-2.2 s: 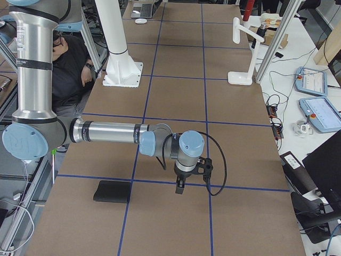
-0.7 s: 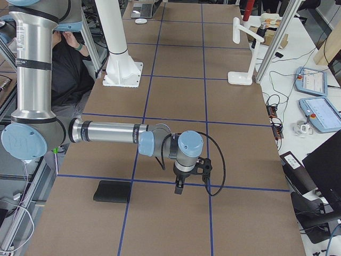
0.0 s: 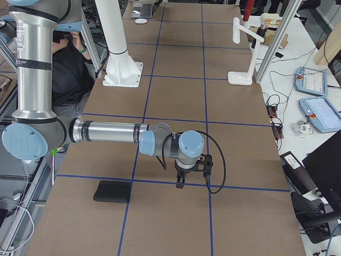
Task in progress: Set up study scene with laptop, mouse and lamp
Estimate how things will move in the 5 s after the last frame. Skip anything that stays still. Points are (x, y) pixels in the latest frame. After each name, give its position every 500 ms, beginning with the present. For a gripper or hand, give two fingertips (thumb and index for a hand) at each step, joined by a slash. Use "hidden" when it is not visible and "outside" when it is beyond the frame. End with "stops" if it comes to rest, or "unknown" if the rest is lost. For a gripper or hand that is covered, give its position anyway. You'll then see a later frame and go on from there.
hand on the right: (72, 38)/(71, 33) (69, 38)/(68, 37) (66, 37)/(65, 41) (64, 36)/(63, 43) (67, 38)/(67, 39) (70, 39)/(71, 34) (70, 38)/(69, 36) (69, 38)/(66, 39) (68, 39)/(63, 43) (67, 40)/(61, 47) (68, 44)/(62, 50)
robot's right gripper: (182, 164)/(179, 183) (184, 161)/(182, 180) (184, 160)/(182, 179) (185, 157)/(182, 176) (186, 154)/(184, 173) (189, 151)/(187, 170) (192, 149)/(190, 168) (191, 150)/(189, 169) stops

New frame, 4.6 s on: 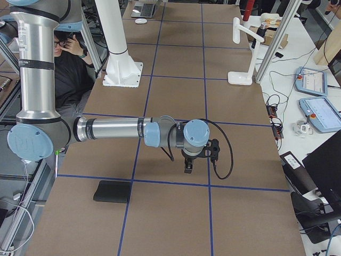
grey open laptop: (147, 7) (151, 7) (155, 7) (159, 7) (164, 8) (169, 9) (174, 11) (176, 19) (178, 28) (176, 39) (175, 45)
hand on the right: (67, 41)/(60, 47) (69, 45)/(62, 51) (71, 49)/(65, 54) (73, 53)/(67, 58) (73, 53)/(66, 59) (72, 53)/(66, 59) (72, 54)/(65, 60) (73, 59)/(68, 64) (74, 63)/(70, 68) (74, 64)/(69, 72) (79, 61)/(72, 70)
robot's left gripper: outside outside outside outside outside outside outside outside outside (187, 9)/(188, 9) (187, 17)/(187, 17)
robot's right gripper: (189, 149)/(187, 167) (189, 149)/(187, 168) (189, 149)/(187, 168) (189, 149)/(187, 168) (188, 149)/(186, 168) (186, 149)/(184, 168) (183, 150)/(181, 169) (180, 149)/(177, 168) (178, 151)/(175, 170) stops

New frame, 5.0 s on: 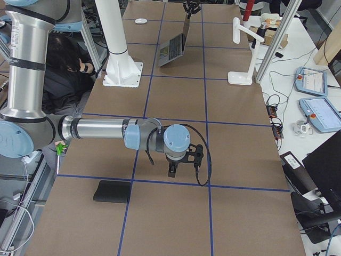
grey open laptop: (175, 46) (177, 48) (179, 51) (181, 52) (184, 54) (186, 55) (190, 55) (193, 55) (195, 56) stops
hand on the right: (79, 60)/(72, 69) (80, 56)/(72, 64) (80, 52)/(72, 58) (79, 48)/(71, 54) (77, 45)/(70, 51) (74, 42)/(69, 48) (73, 43)/(67, 49) (72, 43)/(66, 48) (73, 39)/(65, 43) (69, 37)/(62, 41) (68, 39)/(63, 44)
robot's left gripper: (187, 17)/(187, 18) (189, 22)/(190, 22) (191, 24)/(192, 24) (195, 27)/(195, 27) (197, 30)/(198, 30) (201, 32)/(202, 32) (206, 34)/(206, 34) (209, 34)/(209, 34) (210, 35)/(211, 35) (212, 36)/(213, 36) (213, 37)/(214, 37)

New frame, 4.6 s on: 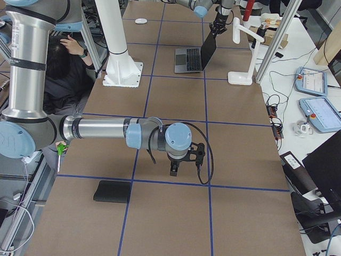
hand on the right: (69, 36)/(61, 40) (68, 40)/(63, 46) (66, 44)/(66, 51) (65, 48)/(68, 57) (65, 49)/(69, 59) (65, 49)/(69, 60) (65, 49)/(69, 61) (65, 50)/(69, 62) (66, 51)/(69, 63) (69, 58)/(71, 71) (74, 75)/(75, 87)
robot's left gripper: (212, 37)/(213, 37) (213, 37)/(214, 37) (209, 35)/(219, 37) (209, 30)/(221, 32) (202, 23)/(214, 24) (199, 19)/(210, 21) (200, 17)/(209, 21) (195, 13)/(199, 18) (194, 13)/(198, 18) stops
robot's right gripper: (177, 151)/(174, 170) (177, 151)/(175, 170) (178, 151)/(175, 170) (178, 150)/(175, 169) (178, 147)/(175, 166) (175, 143)/(173, 162) (169, 145)/(168, 164) (156, 152)/(158, 170) (143, 154)/(147, 171) (137, 157)/(143, 173) (133, 159)/(140, 175)

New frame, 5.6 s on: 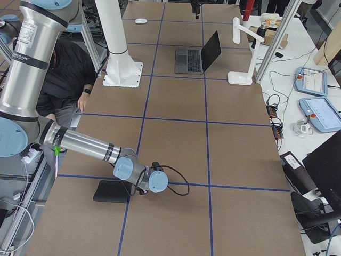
black mouse pad: (112, 191) (112, 191) (112, 191) (112, 192) (112, 192) (112, 192) (111, 192) (110, 192) (109, 191) (108, 190) (117, 175)
robot's right gripper: (129, 171)/(136, 186) (128, 174)/(135, 189) (125, 179)/(133, 194) (124, 180)/(132, 196) (122, 182)/(129, 197) (120, 183)/(127, 199) (118, 184)/(126, 199) (115, 184)/(122, 200) (114, 185)/(120, 198) (115, 188)/(119, 195) (121, 180)/(121, 180)

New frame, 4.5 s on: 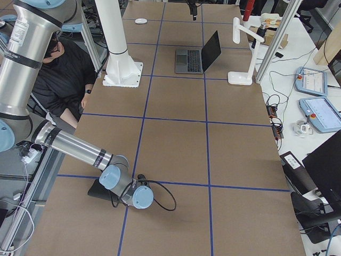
black mouse pad: (108, 191) (116, 176) (125, 161) (133, 147) (141, 129) (149, 112) (158, 94) (162, 94) (167, 96) (172, 97) (178, 95)
robot's left gripper: (191, 13)/(193, 19) (191, 13)/(193, 19) (190, 13)/(193, 19) (187, 13)/(189, 19) (185, 9)/(184, 16) (186, 4)/(184, 11) (188, 1)/(186, 9) stops
robot's right gripper: (115, 187)/(119, 195) (121, 181)/(121, 181) (127, 153)/(127, 153) (137, 134)/(137, 134) (149, 118)/(149, 118) (161, 99)/(161, 99) (162, 82)/(162, 82) (165, 84)/(165, 84) (171, 89)/(171, 89) (177, 89)/(177, 89) (182, 84)/(182, 84)

